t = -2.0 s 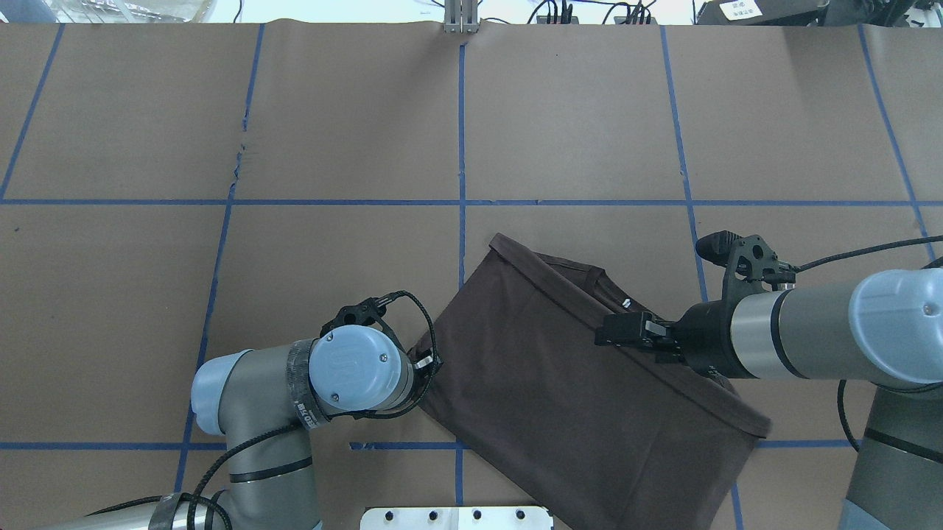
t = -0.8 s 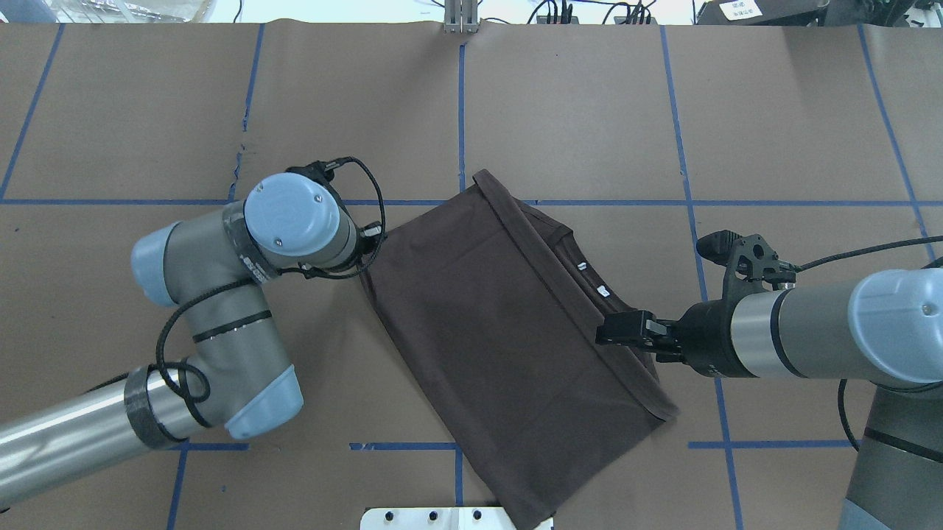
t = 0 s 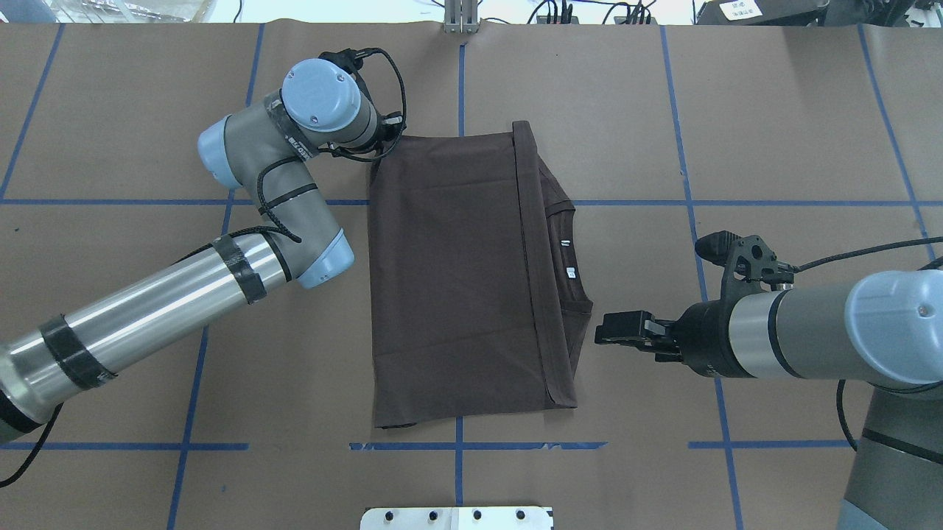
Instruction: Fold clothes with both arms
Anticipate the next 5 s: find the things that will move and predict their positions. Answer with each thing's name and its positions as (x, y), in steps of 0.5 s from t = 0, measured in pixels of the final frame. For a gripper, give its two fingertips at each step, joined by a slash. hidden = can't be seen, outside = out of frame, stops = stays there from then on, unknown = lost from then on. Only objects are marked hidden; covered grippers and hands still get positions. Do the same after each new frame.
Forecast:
dark brown T-shirt: (471, 275) (463, 259) stops
robot's left gripper: (378, 142)/(378, 142) (372, 126)/(380, 124) (338, 107)/(382, 100) (312, 123)/(362, 115) (300, 128)/(357, 119) (296, 137)/(353, 128) (298, 143)/(354, 133) stops
robot's right gripper: (598, 335)/(653, 351) (586, 333)/(641, 349) (575, 323)/(630, 335) (538, 314)/(595, 315) (516, 341)/(574, 335) (513, 368)/(568, 357) (517, 378)/(572, 368) (525, 385)/(581, 375) (534, 382)/(590, 373) (552, 367)/(609, 359) (578, 368)/(636, 360)

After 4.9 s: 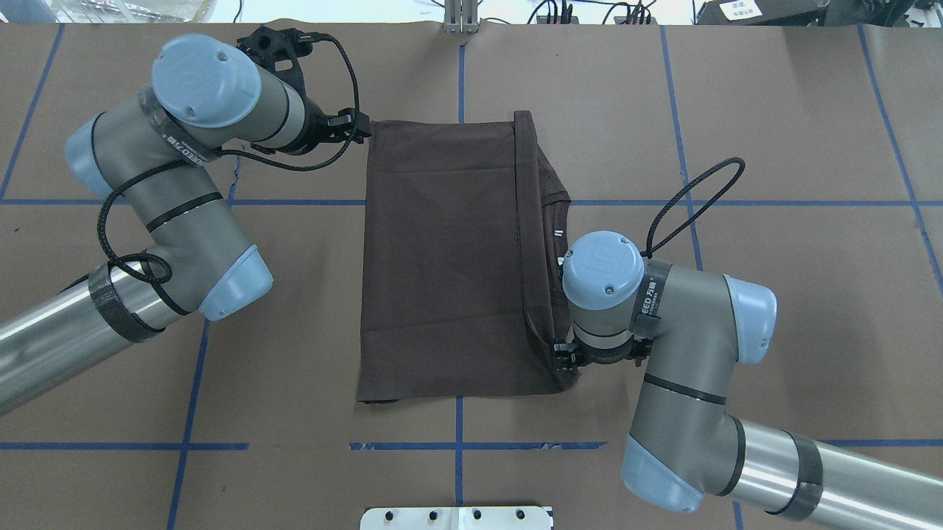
robot's left gripper: (303, 146)/(358, 137) (302, 147)/(357, 138) (301, 147)/(357, 138) (301, 147)/(357, 139) (302, 147)/(357, 138) (302, 147)/(358, 138) (305, 146)/(360, 137) (307, 148)/(362, 139) (313, 242)/(364, 220) (351, 366)/(396, 334) (359, 403)/(402, 370)
robot's right gripper: (576, 369)/(633, 360) (550, 349)/(608, 340) (506, 326)/(562, 317) (517, 344)/(572, 336) (529, 352)/(584, 344) (545, 348)/(599, 339) (586, 344)/(641, 335) (591, 309)/(649, 301) (553, 277)/(614, 270) (544, 275)/(606, 270) (543, 275)/(605, 269)

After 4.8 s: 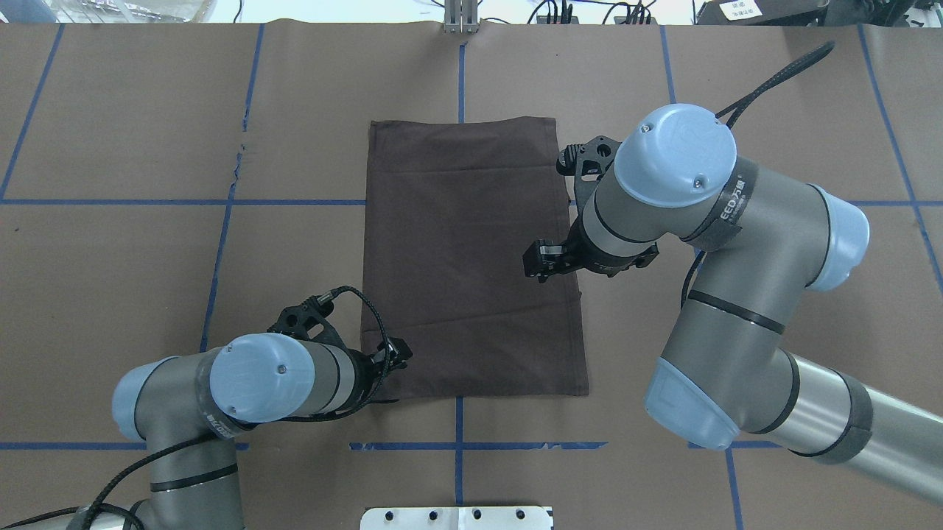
robot's left gripper: (358, 397)/(402, 365) (355, 403)/(398, 371) (351, 401)/(392, 370) (358, 395)/(387, 373) (375, 386)/(376, 385) stops
robot's right gripper: (543, 276)/(605, 270) (544, 273)/(606, 268) (544, 273)/(606, 268) (544, 272)/(606, 267) (546, 272)/(608, 268) (531, 302)/(592, 314) (522, 353)/(573, 379) (528, 360)/(578, 387) (532, 364)/(582, 391) stops

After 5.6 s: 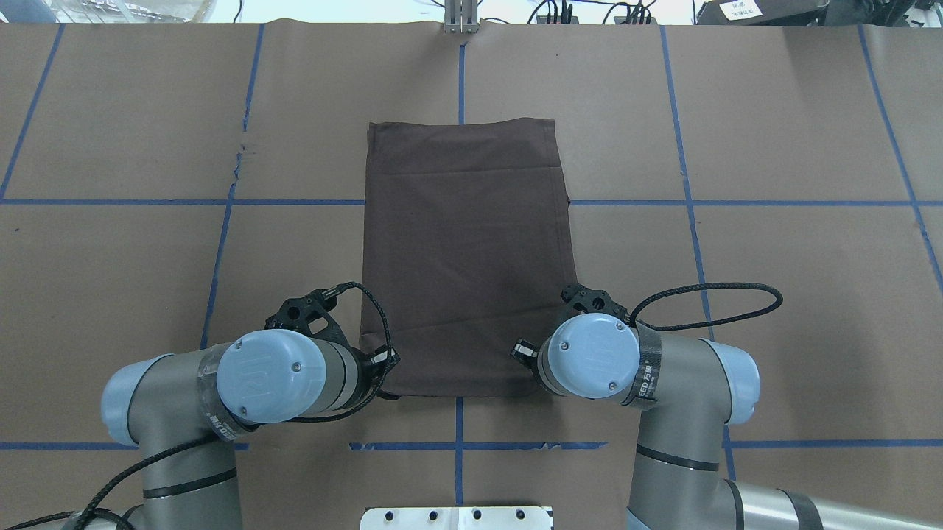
dark brown T-shirt: (467, 261) (464, 273) (461, 291) (457, 306) (454, 286) (454, 251) (451, 238) stops
robot's left gripper: (372, 377)/(373, 376) (372, 376)/(373, 376) (374, 407)/(375, 406) (371, 444)/(373, 443) (372, 358)/(374, 358) (368, 208)/(370, 207) (328, 153)/(354, 142) (298, 139)/(347, 122) (142, 98)/(201, 96) outside outside
robot's right gripper: (546, 371)/(548, 372) (539, 369)/(542, 370) (530, 405)/(532, 406) (526, 414)/(529, 415) (529, 326)/(531, 327) (516, 208)/(518, 209) (510, 148)/(539, 162) (524, 116)/(571, 136) (668, 104)/(723, 109) (860, 144)/(917, 137) outside

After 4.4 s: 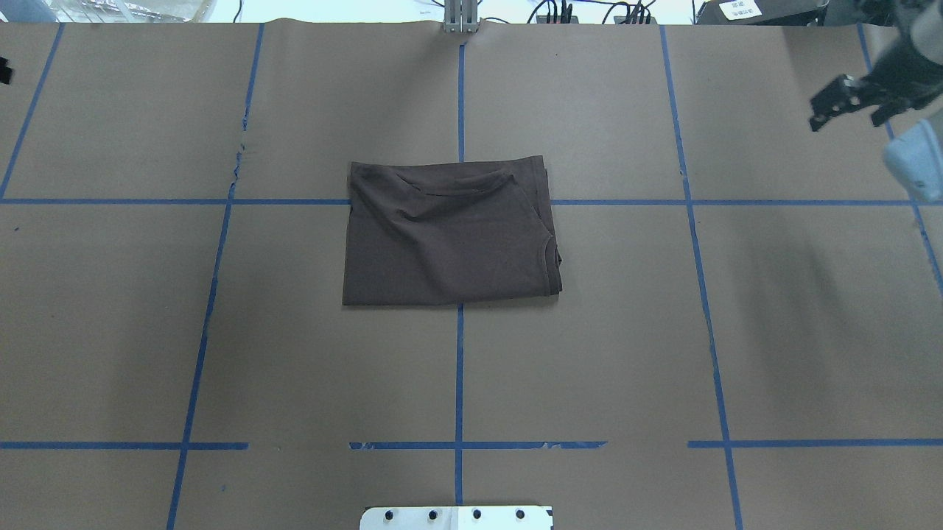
robot's left gripper: outside/(10, 78) outside outside outside outside outside outside outside outside outside outside
robot's right gripper: (809, 126)/(866, 122) outside outside outside outside outside outside outside outside stops

